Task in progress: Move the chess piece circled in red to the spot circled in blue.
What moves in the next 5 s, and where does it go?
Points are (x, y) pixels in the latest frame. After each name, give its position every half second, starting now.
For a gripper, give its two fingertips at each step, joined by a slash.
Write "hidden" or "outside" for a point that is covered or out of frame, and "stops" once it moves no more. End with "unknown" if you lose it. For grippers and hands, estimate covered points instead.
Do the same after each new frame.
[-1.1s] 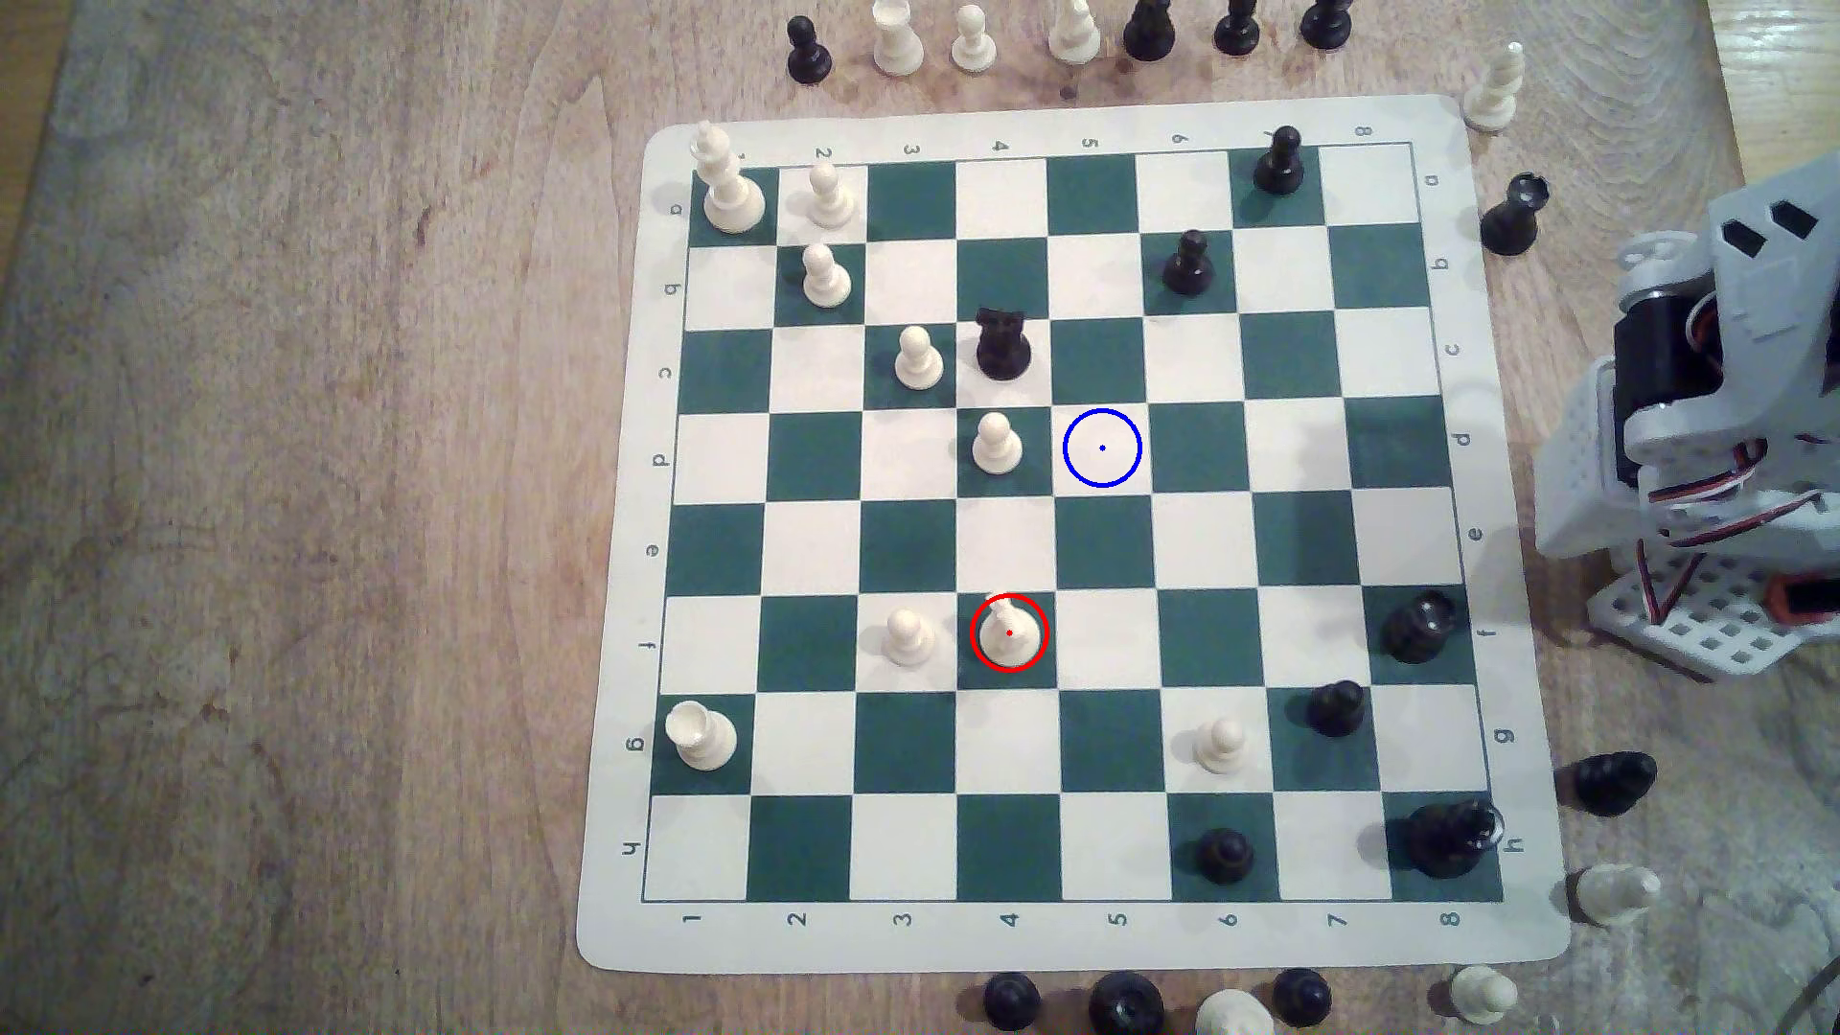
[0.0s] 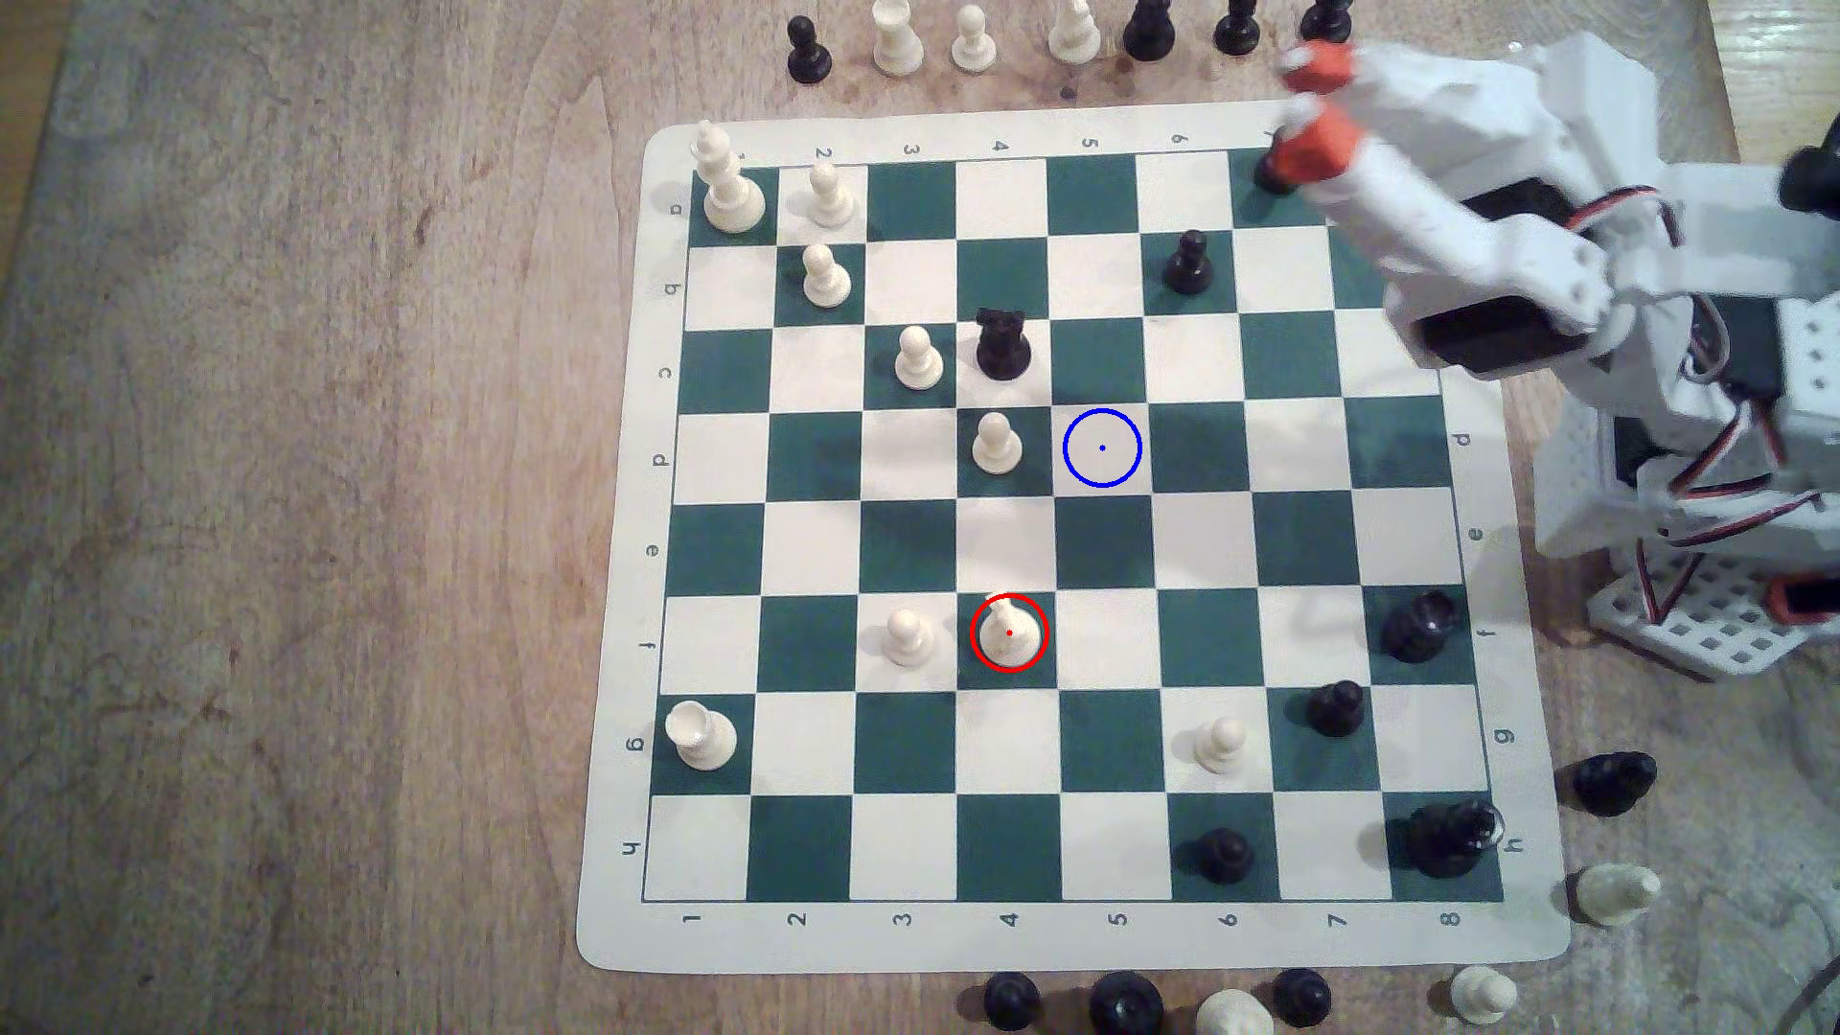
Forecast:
white chess knight: (1009, 630) (1009, 630) (1009, 630) (1009, 630) hidden hidden hidden hidden hidden (1101, 446) hidden
gripper: (1263, 104)/(1252, 108) (1065, 366)/(1066, 366) (991, 500)/(992, 500) (1016, 574)/(1048, 596) (1000, 612)/(1030, 630) (1027, 626)/(1057, 642) (985, 635)/(1014, 651) (986, 637)/(993, 641) (1028, 554)/(1036, 558) (1118, 465)/(1125, 467) (1091, 460)/(1098, 462)

